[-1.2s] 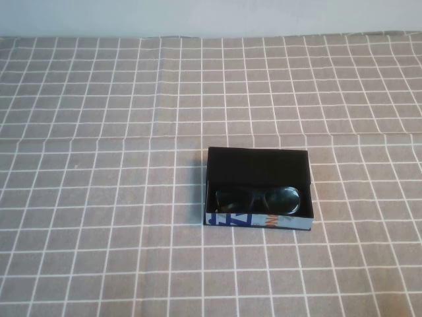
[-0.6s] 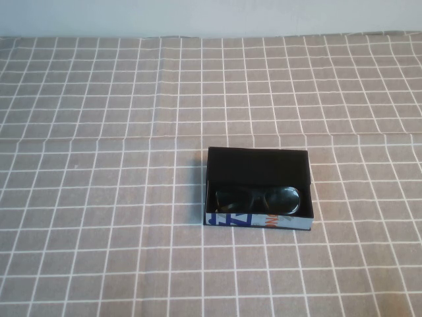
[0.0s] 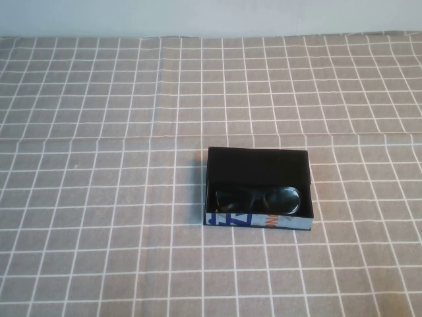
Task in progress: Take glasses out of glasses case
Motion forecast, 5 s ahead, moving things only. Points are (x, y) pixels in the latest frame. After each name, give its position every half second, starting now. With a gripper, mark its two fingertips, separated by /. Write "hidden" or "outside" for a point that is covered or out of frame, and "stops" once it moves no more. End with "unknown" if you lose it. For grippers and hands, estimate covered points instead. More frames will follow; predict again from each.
black-framed glasses: (258, 200) (258, 200) (258, 200) (258, 200) (258, 200) (258, 202) (259, 204) (259, 207) (260, 206) (260, 204) (260, 187)
black robot gripper: outside outside outside outside outside outside outside (272, 215)/(277, 200) (270, 214)/(275, 201) (268, 213)/(272, 203) (264, 196)/(268, 188)

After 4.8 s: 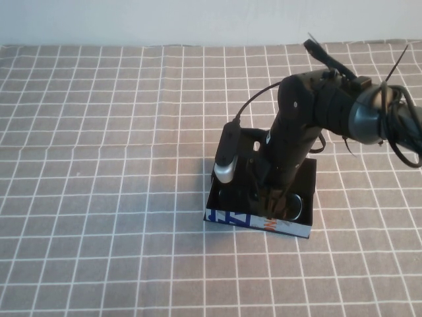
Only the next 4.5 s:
black-framed glasses: (260, 203) (259, 164) (338, 180) (395, 228) (389, 238) stops
black glasses case with printed front: (261, 193) (260, 187) stops
black robot gripper: (267, 212)/(271, 203) (259, 172)/(263, 164) (334, 180)/(335, 173) (390, 225)/(389, 217) (380, 234)/(377, 223) (377, 228)/(373, 211) outside outside outside outside

